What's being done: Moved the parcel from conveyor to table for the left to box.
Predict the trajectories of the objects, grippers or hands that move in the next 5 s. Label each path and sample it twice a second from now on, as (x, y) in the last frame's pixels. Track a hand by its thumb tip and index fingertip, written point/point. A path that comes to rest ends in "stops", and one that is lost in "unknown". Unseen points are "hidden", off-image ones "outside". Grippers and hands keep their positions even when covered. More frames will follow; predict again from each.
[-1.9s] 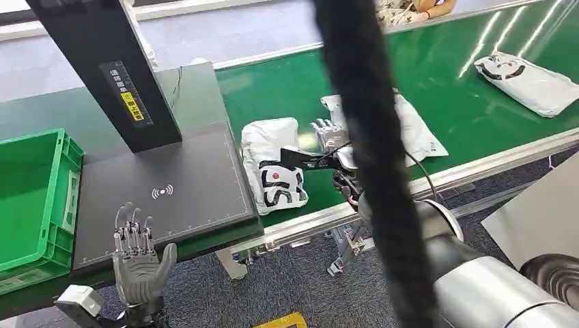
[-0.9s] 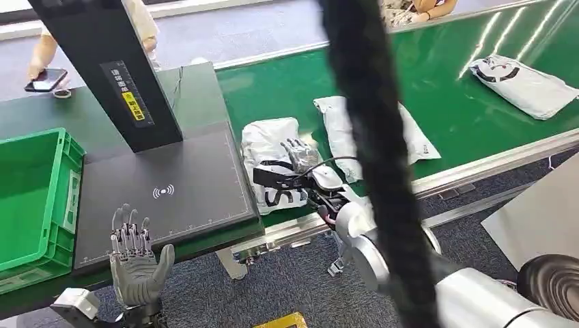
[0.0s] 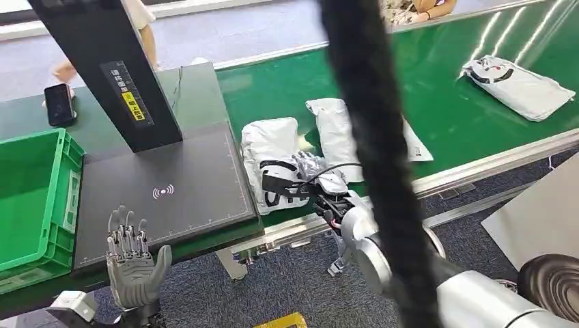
white parcel with SF logo: (274, 166) (275, 167) (278, 168) (282, 167) (284, 156) (285, 139) (282, 113) (258, 92) (218, 108) (188, 134) (157, 161)
plain white crumpled parcel: (368, 139) (364, 140) (360, 142) (362, 146) (362, 146) (359, 143) (354, 140) (347, 139) (342, 139) (337, 140) (332, 140)
white parcel with SF logo: (518, 88) (515, 89) (511, 89) (508, 90) (505, 91) (502, 92) (499, 93) (496, 94) (492, 95) (489, 95) (485, 96)
left robot hand: (166, 246)/(145, 219) (165, 246)/(143, 220) (165, 246)/(143, 220) (165, 246)/(143, 220) (167, 246)/(146, 220) (170, 247)/(149, 220) (172, 247)/(151, 220) (174, 247)/(154, 220) (180, 244)/(161, 218) (189, 239)/(170, 214) (197, 234)/(179, 209)
right robot hand: (288, 179)/(292, 157) (280, 194)/(289, 170) (276, 198)/(287, 177) (274, 198)/(284, 183) (273, 179)/(282, 167) (272, 149)/(280, 133) (267, 112)/(275, 93) (240, 86)/(248, 66) (201, 101)/(204, 78) (176, 127)/(173, 100) (152, 152)/(143, 121)
human hand (person in cream shirt) on the left: (69, 82)/(54, 78) outside outside (80, 85)/(71, 83) outside outside outside outside outside outside outside

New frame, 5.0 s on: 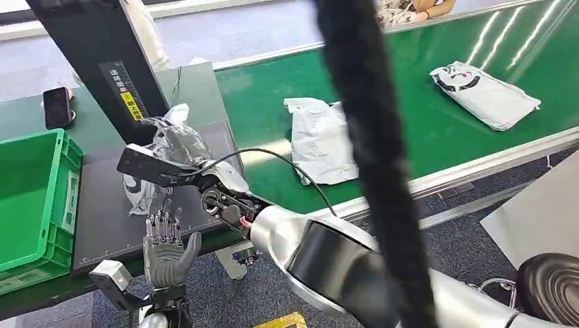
white parcel with SF logo: (157, 161) (162, 163) (167, 163) (192, 165) (207, 167) stops
plain white crumpled parcel: (332, 140) (328, 142) (325, 143) (321, 145) (317, 146) (314, 147) (311, 148) (309, 149) (307, 150) (304, 151) (301, 152)
white parcel with SF logo: (485, 96) (482, 97) (479, 98) (475, 98) (472, 99) (470, 100) (467, 101) (465, 102) (461, 103) (458, 104) (455, 105)
black smartphone: (59, 108) (59, 108) (59, 108) (50, 107) (52, 104) hidden hidden (39, 27) (43, 24) hidden (145, 19)
left robot hand: (197, 234)/(179, 209) (199, 234)/(181, 209) (191, 237)/(170, 213) (179, 244)/(158, 222) (174, 249)/(153, 227) (175, 242)/(148, 217) (179, 228)/(140, 200) (138, 179)/(95, 131) (106, 140)/(88, 77) (134, 151)/(148, 97) (169, 180)/(190, 131)
right robot hand: (152, 152)/(143, 121) (161, 157)/(158, 120) (176, 154)/(181, 109) (224, 160)/(237, 111) (257, 172)/(276, 120) (285, 164)/(308, 119) (326, 143)/(353, 113) (329, 215)/(355, 165) (305, 234)/(332, 181) (296, 234)/(322, 181) (290, 229)/(316, 176)
human hand (person in cream shirt) on the left: outside outside (61, 72)/(34, 88) (63, 92)/(31, 99) (70, 99)/(37, 105) (70, 81)/(47, 86) (63, 58)/(55, 54) (43, 24)/(36, 34) outside outside (143, 17)/(150, 26)

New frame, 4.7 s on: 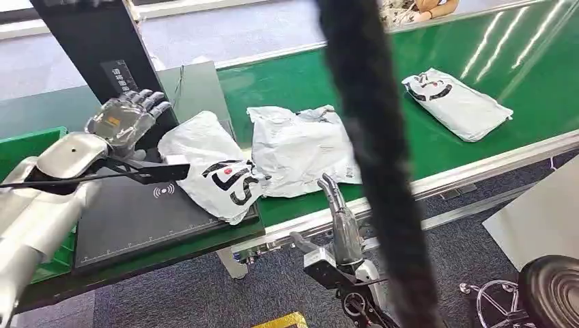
white parcel with SF logo: (457, 104) (453, 106) (450, 107) (447, 108) (443, 109) (440, 110) (437, 111) (433, 112) (429, 113) (426, 114) (422, 115)
black smartphone: hidden (145, 19) hidden hidden hidden hidden hidden hidden (166, 50) (165, 48) (173, 52)
left robot hand: (145, 154)/(170, 104) (185, 197)/(203, 150) (195, 203)/(207, 154) (216, 194)/(215, 150) (228, 182)/(218, 145) (217, 192)/(204, 156) (211, 201)/(195, 166) (207, 208)/(189, 175) (202, 207)/(182, 173) (195, 196)/(172, 157) (185, 187)/(160, 142)
right robot hand: (293, 235)/(319, 181) (289, 226)/(314, 173) (285, 222)/(311, 170) (282, 221)/(309, 170) (278, 222)/(306, 169) (273, 220)/(301, 167) (265, 217)/(293, 164) (256, 215)/(283, 160) (250, 215)/(276, 160) (259, 218)/(285, 165) (284, 219)/(313, 170)
human hand (person in cream shirt) on the left: outside (143, 17)/(150, 26) outside outside outside outside outside outside (163, 48)/(169, 56) (166, 47)/(174, 52) (174, 53)/(185, 57)
human hand (person in cream shirt) on the right: outside outside outside outside outside outside outside outside outside (235, 28)/(247, 23) (254, 29)/(264, 25)
human hand (person in floral clothes): (418, 15)/(411, 22) (418, 15)/(411, 22) (418, 15)/(411, 22) (418, 15)/(411, 22) (418, 15)/(411, 22) (418, 15)/(411, 22) (418, 15)/(411, 22) (418, 15)/(411, 22) (418, 15)/(411, 22) (421, 22)/(414, 29) (429, 37)/(421, 46)

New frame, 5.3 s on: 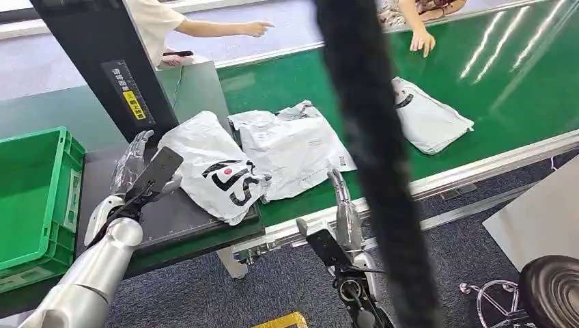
white parcel with SF logo: (420, 115) (426, 95) (451, 49) (468, 22) (465, 13) (461, 5) hidden hidden hidden hidden hidden
left robot hand: (179, 181)/(152, 132) (177, 186)/(147, 140) (198, 186)/(169, 140) (224, 193)/(195, 149) (238, 203)/(211, 159) (252, 214)/(226, 169) (244, 217)/(218, 177) (235, 220)/(209, 185) (226, 223)/(201, 192) (228, 207)/(214, 175) (230, 191)/(226, 158)
right robot hand: (299, 220)/(329, 173) (301, 224)/(330, 175) (293, 221)/(322, 173) (290, 221)/(318, 174) (298, 228)/(328, 182) (306, 236)/(337, 189) (305, 233)/(336, 187) (304, 231)/(334, 184) (303, 229)/(333, 181) (283, 227)/(310, 177) (263, 225)/(287, 173)
human hand (person in cream shirt) on the left: (178, 56)/(191, 61) (175, 59)/(187, 62) (170, 59)/(179, 64) (172, 57)/(181, 63) (173, 57)/(182, 63) (174, 57)/(184, 63) outside outside outside outside outside
human hand (person in cream shirt) on the right: (265, 30)/(274, 26) (214, 32)/(218, 26) outside outside outside outside outside outside outside outside outside
human hand (person in floral clothes): (433, 46)/(425, 56) (428, 57)/(421, 66) (447, 17)/(447, 27) (448, 2)/(445, 9) (443, 4)/(439, 10) (438, 5)/(432, 11) (431, 9)/(425, 15) (425, 13)/(417, 19) (418, 16)/(409, 23) stops

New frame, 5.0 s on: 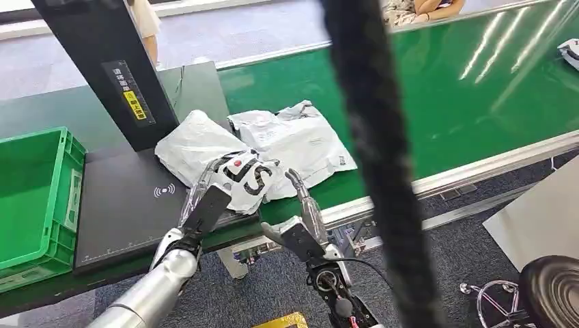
white parcel with SF logo: (214, 163) (214, 163) (214, 163) (214, 163) (214, 163) (215, 167) (217, 173) (220, 181) (223, 188) stops
white parcel with SF logo: (573, 55) (572, 57) (571, 59) (569, 60) (568, 62) (567, 64) (566, 66) (565, 67) stops
left robot hand: (230, 191)/(226, 158) (215, 182)/(211, 159) (187, 210)/(185, 176) (168, 260)/(163, 224) (170, 276)/(162, 234) (168, 280)/(159, 235) (165, 287)/(154, 237) (162, 293)/(150, 240) (160, 295)/(147, 243) (163, 293)/(153, 243) (170, 290)/(161, 244)
right robot hand: (263, 225)/(287, 173) (263, 236)/(285, 184) (250, 185)/(278, 141) (249, 141)/(264, 94) (225, 151)/(236, 111) (218, 172)/(228, 138) (224, 177)/(235, 148) (229, 182)/(242, 156) (234, 171)/(237, 139) (216, 147)/(218, 105) (204, 129)/(208, 81)

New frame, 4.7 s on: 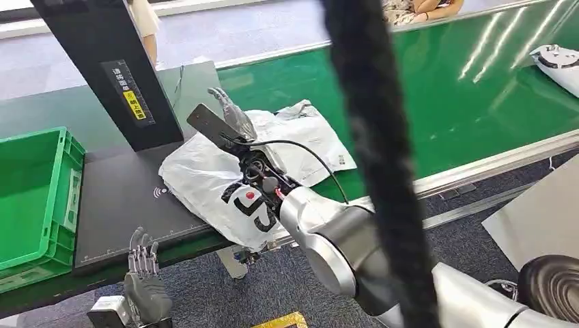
white parcel with SF logo: (563, 70) (562, 71) (561, 73) (561, 75) (560, 76) (559, 78) (557, 80) (554, 82) (552, 83) stops
left robot hand: (166, 292)/(157, 243) (170, 288)/(163, 242) (164, 278)/(157, 233) (150, 269)/(140, 224) (157, 250)/(150, 206) (162, 222)/(158, 193) (212, 190)/(198, 152) (239, 170)/(220, 127) (232, 181)/(222, 141) (231, 199)/(226, 161) (237, 207)/(223, 173)
right robot hand: (204, 136)/(209, 90) (208, 121)/(212, 76) (242, 120)/(252, 90) (328, 221)/(347, 178) (323, 244)/(342, 200) (318, 243)/(331, 195) (314, 242)/(321, 190) (315, 236)/(318, 184) (318, 227)/(319, 177) (318, 220)/(318, 172) (315, 214)/(314, 169)

